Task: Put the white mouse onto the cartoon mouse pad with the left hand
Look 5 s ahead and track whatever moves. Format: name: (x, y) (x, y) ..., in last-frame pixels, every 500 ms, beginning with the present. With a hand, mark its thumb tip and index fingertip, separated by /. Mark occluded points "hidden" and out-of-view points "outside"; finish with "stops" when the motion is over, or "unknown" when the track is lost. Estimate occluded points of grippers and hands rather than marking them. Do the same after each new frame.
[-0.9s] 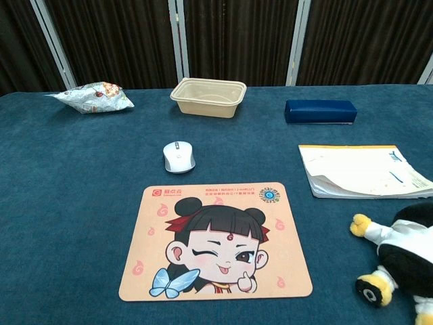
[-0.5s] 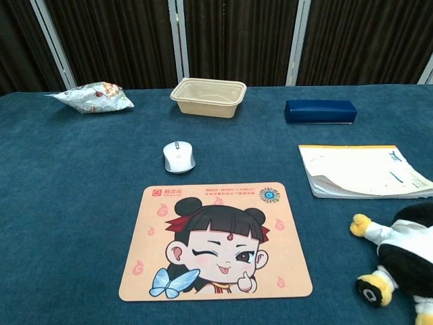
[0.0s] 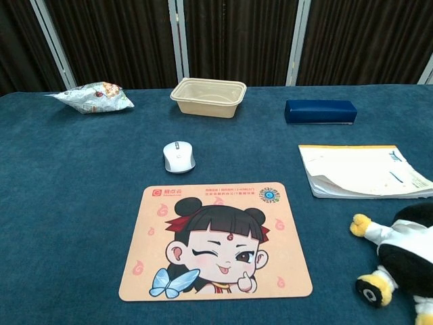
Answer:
white computer mouse: (179, 157) (179, 157) (179, 157) (179, 157) (179, 157) (179, 157) (179, 157) (177, 157) (189, 166) (213, 196) (216, 217)
silver five-fingered robot hand: outside outside outside (34, 125)/(84, 87) (104, 137)/(148, 111) (145, 151)/(188, 127) (161, 160)/(199, 141) (161, 163)/(194, 148) (172, 173)/(206, 158) (194, 202)/(233, 187) (197, 222)/(238, 209)

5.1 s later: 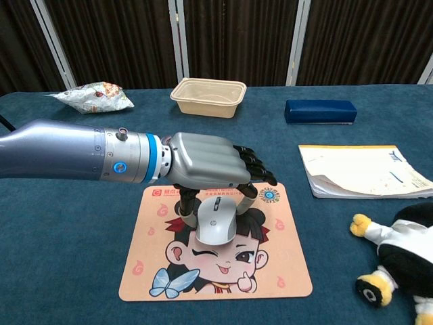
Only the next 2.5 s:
white computer mouse: (216, 221) (231, 223) stops
silver five-fingered robot hand: (196, 225)/(238, 212) (210, 221)/(264, 206) (171, 159)/(226, 125) (9, 100)/(56, 22) outside outside

